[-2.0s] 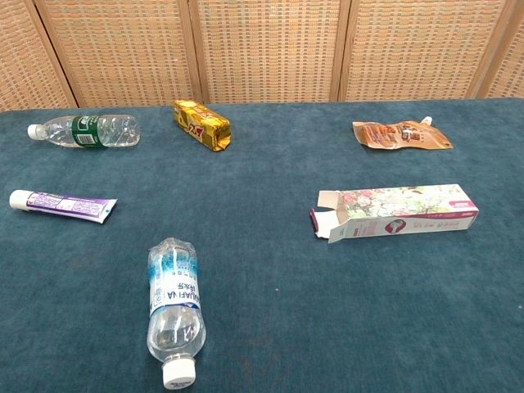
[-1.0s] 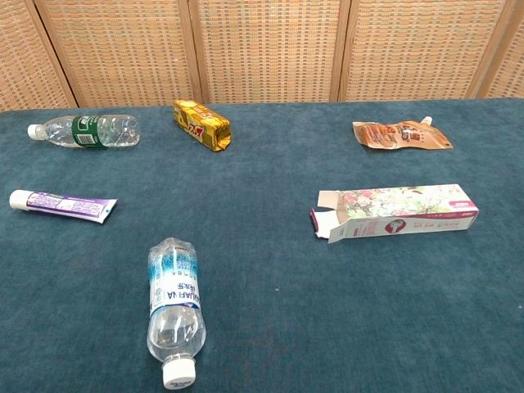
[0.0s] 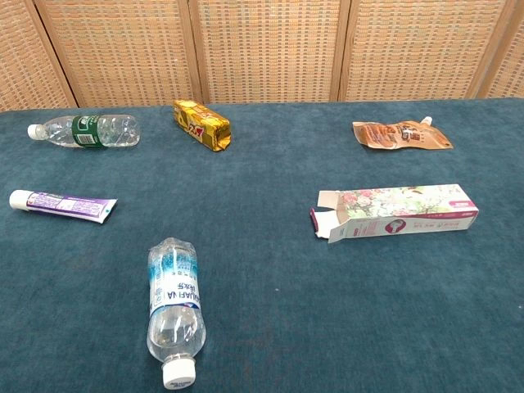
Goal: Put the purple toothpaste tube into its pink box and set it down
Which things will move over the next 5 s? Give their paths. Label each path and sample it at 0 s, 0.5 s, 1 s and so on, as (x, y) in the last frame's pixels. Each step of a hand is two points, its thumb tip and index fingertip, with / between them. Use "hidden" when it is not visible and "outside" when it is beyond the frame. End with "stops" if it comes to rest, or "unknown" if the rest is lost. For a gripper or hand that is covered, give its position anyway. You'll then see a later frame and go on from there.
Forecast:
purple toothpaste tube: (62, 205) (62, 205) (62, 205) (62, 205) (62, 205) (62, 205) (70, 201) (76, 176) (71, 134) (61, 98) (55, 94)
left robot hand: outside outside (0, 177)/(4, 147) (1, 192)/(18, 164) (11, 206)/(36, 179) (27, 215)/(48, 189) (45, 212)/(55, 190) (51, 183)/(55, 161) (43, 139)/(43, 114) (30, 105)/(26, 77) (21, 101)/(15, 72)
right robot hand: outside outside outside outside outside outside outside outside outside (522, 176)/(513, 89) (447, 219)/(403, 134)

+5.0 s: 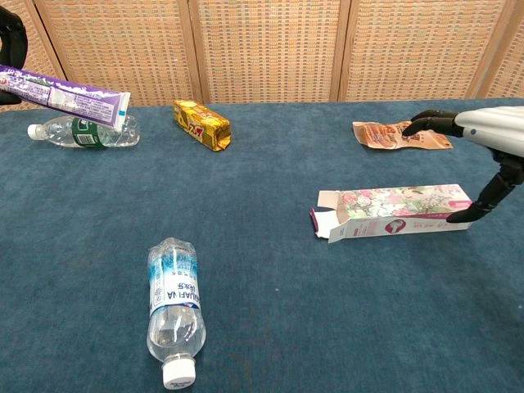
purple toothpaste tube: (55, 94) (59, 102) (61, 111) (65, 120) (70, 118) (97, 102) (154, 122) (183, 142) (192, 138) (190, 142) (209, 148)
pink floral toothpaste box: (400, 212) (400, 212) (400, 212) (400, 212) (399, 205) (380, 180) (363, 175) (359, 170) (357, 174) (354, 174) (347, 173)
left robot hand: (21, 101)/(15, 72) (25, 107)/(21, 79) (29, 117)/(25, 88) (34, 125)/(32, 97) (38, 122)/(35, 94) (69, 108)/(64, 78) (122, 128)/(115, 96) (152, 149)/(147, 117) (161, 147)/(154, 115) (163, 151)/(156, 120) (181, 157)/(174, 126)
right robot hand: (447, 219)/(403, 134) (412, 227)/(374, 153) (411, 235)/(383, 176) (402, 233)/(388, 189) (399, 225)/(392, 182) (381, 204)/(373, 157) (365, 201)/(358, 151) (360, 196)/(355, 147) (359, 200)/(352, 151) (355, 200)/(349, 151) (350, 199)/(345, 149)

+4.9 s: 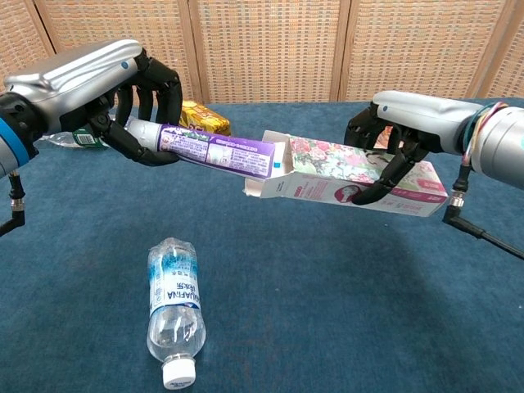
purple toothpaste tube: (206, 149) (224, 145) (249, 127) (271, 105) hidden hidden hidden hidden hidden hidden hidden
pink floral toothpaste box: (350, 174) (337, 168) (323, 151) (325, 121) (337, 94) (358, 91) (426, 79) (506, 154) (522, 205) (519, 249) (513, 257)
left robot hand: (178, 158)/(171, 127) (192, 154)/(185, 124) (211, 137)/(208, 103) (208, 119)/(231, 76) (217, 88)/(225, 14) (182, 29)/(172, 0) (94, 21)/(78, 0) (27, 91)/(4, 0) (13, 39)/(0, 0) outside outside
right robot hand: (352, 201)/(346, 151) (341, 195)/(337, 144) (325, 176)/(324, 125) (315, 135)/(316, 88) (326, 97)/(327, 63) (347, 91)/(354, 61) (421, 83)/(430, 52) (504, 166)/(506, 124) outside outside (522, 250)/(515, 174)

